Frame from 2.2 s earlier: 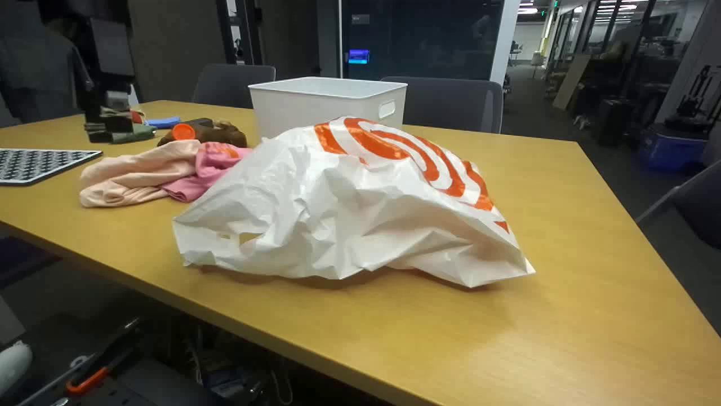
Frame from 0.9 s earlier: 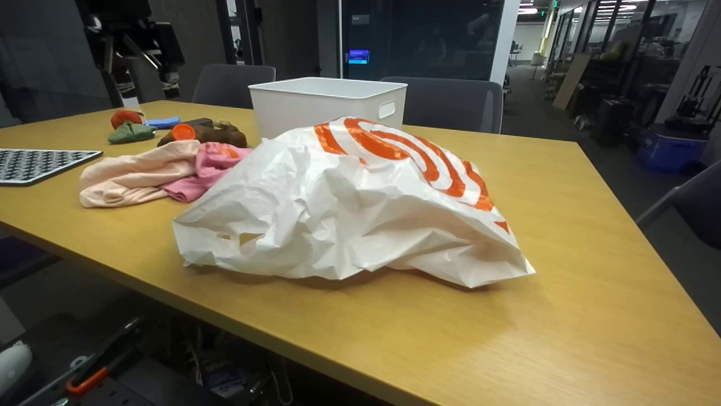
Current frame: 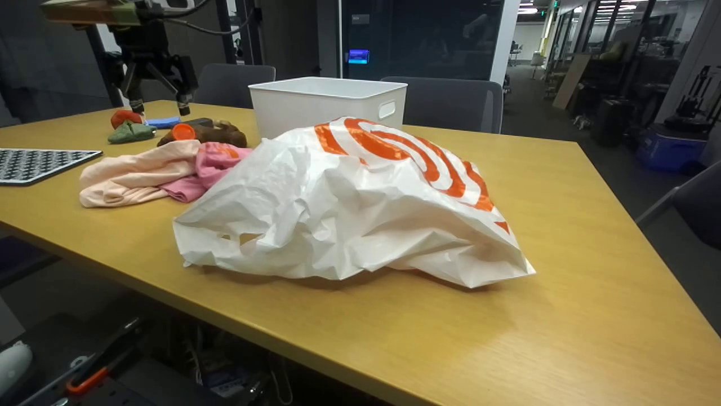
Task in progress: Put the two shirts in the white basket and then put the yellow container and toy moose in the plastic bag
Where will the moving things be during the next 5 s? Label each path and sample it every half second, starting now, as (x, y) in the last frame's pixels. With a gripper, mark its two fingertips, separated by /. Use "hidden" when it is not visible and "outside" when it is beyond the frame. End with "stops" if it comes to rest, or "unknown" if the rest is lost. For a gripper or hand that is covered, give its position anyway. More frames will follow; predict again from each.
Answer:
peach shirt: (137, 175) (137, 175) (136, 176) (135, 178) (133, 178) (186, 134) (224, 112) (262, 92) (291, 80) (295, 88) (299, 96)
pink shirt: (211, 170) (211, 170) (210, 171) (210, 172) (206, 169) (226, 90) (262, 62) (299, 39) (326, 21) hidden hidden
gripper: (185, 114)/(142, 112) (217, 148)/(178, 146) (222, 178)/(186, 172) (209, 176)/(195, 173) (201, 171)/(192, 169) (215, 93)/(205, 95) (263, 17)/(256, 23) (303, 2)/(298, 9) (324, 29)/(317, 40) (325, 14)/(308, 41) (280, 40)/(257, 57)

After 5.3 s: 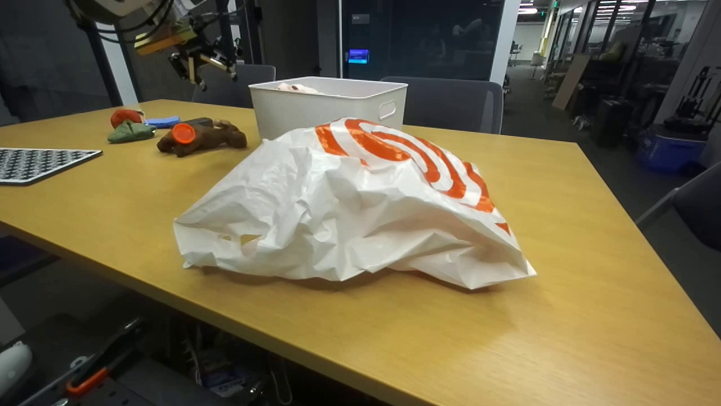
yellow container with orange lid: (184, 133) (184, 133) (184, 133) (184, 133) (190, 132) (197, 132) (206, 133) (221, 134) (228, 140) hidden hidden
brown toy moose: (204, 138) (204, 138) (204, 138) (204, 138) (207, 136) (213, 135) (219, 135) (225, 138) stops
white plastic bag with red logo: (351, 208) (351, 208) (351, 208) (351, 208) (351, 208) (351, 208) (351, 208) (351, 208) (351, 208) (351, 208) (367, 209)
gripper: (237, 78)/(209, 88) (201, 124)/(166, 125) (196, 137)/(160, 139) (198, 137)/(163, 142) (206, 136)/(182, 142) (210, 138)/(191, 142) (220, 142)/(202, 145) (235, 138)/(217, 143) (237, 139)/(221, 144) (253, 176)/(243, 181) (304, 201)/(300, 207)

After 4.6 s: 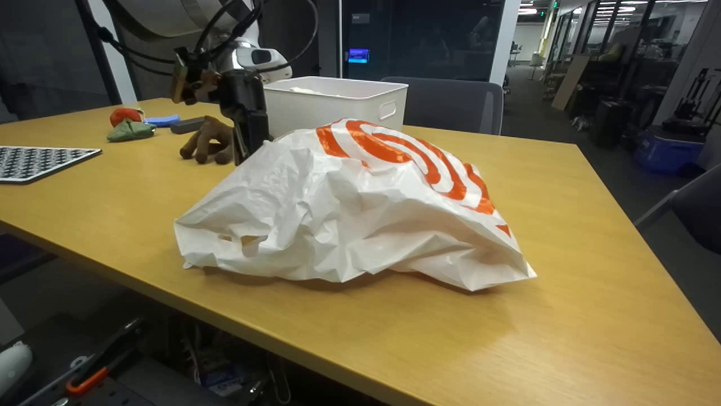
brown toy moose: (225, 140) (225, 140) (225, 140) (225, 140) (225, 140) (225, 140) (225, 140) (224, 138) (223, 137) (215, 134) (192, 127)
white plastic bag with red logo: (351, 208) (370, 210) (376, 208) (367, 205) (364, 205) (366, 209) stops
gripper: (261, 183)/(252, 188) (314, 201)/(312, 208) (339, 194)/(341, 200) (295, 175)/(294, 181) (216, 125)/(207, 130) (220, 127)/(197, 124) (223, 133)/(195, 125) (219, 147)/(190, 144) (206, 150)/(195, 149) (196, 132)/(190, 132) (170, 115)/(164, 114)

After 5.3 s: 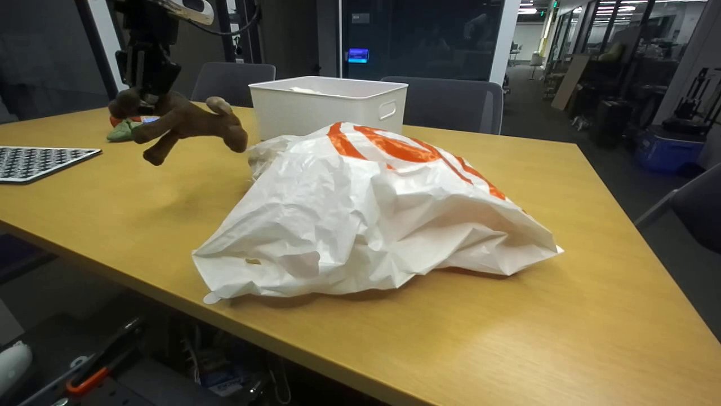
brown toy moose: (180, 123) (151, 136) (191, 182) (270, 208) (301, 202) (327, 197) (340, 189) (353, 175) (359, 170) (363, 175) (367, 180)
white plastic bag with red logo: (367, 213) (367, 213) (366, 212) (370, 210) (370, 209) (376, 207) (387, 203) (399, 196) (406, 194) (410, 199) (414, 205)
gripper: (147, 115)/(141, 114) (113, 123)/(110, 121) (160, 169)/(160, 166) (238, 193)/(238, 190) (272, 183)/(272, 179) (317, 192)/(316, 190) (323, 177)/(323, 174) (348, 152)/(346, 149) (347, 144)/(346, 141) (372, 164)/(372, 160) (357, 152)/(357, 142)

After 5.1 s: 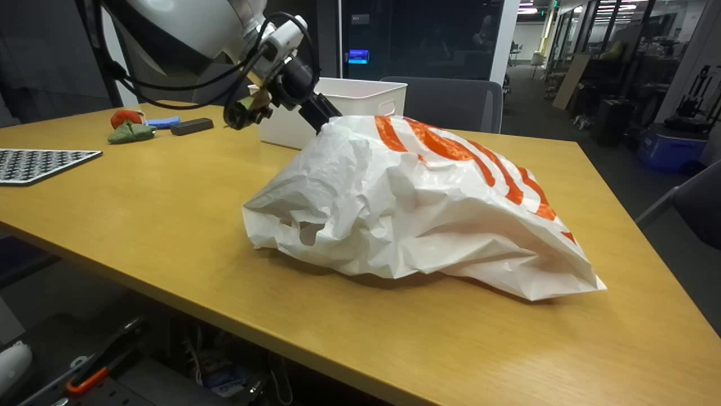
gripper: (354, 150)/(354, 140) (330, 142)/(326, 127) (341, 142)/(337, 130) (338, 142)/(335, 132) (306, 164)/(301, 146) (286, 179)/(282, 160) (282, 176)/(276, 163) (308, 166)/(300, 165) (330, 170)/(320, 172) (335, 181)/(326, 181) (333, 181)/(331, 181)

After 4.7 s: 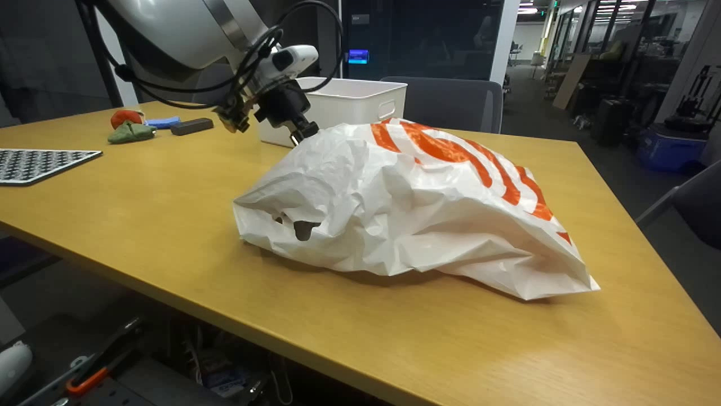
gripper: (335, 181)/(329, 181) (335, 179)/(334, 179) (342, 152)/(342, 152) (364, 142)/(364, 143) (373, 160)/(372, 164) (350, 156)/(345, 165) (317, 138)/(308, 134) (307, 149)/(295, 135) (316, 148)/(303, 139) (336, 149)/(325, 144) (353, 144)/(340, 141)

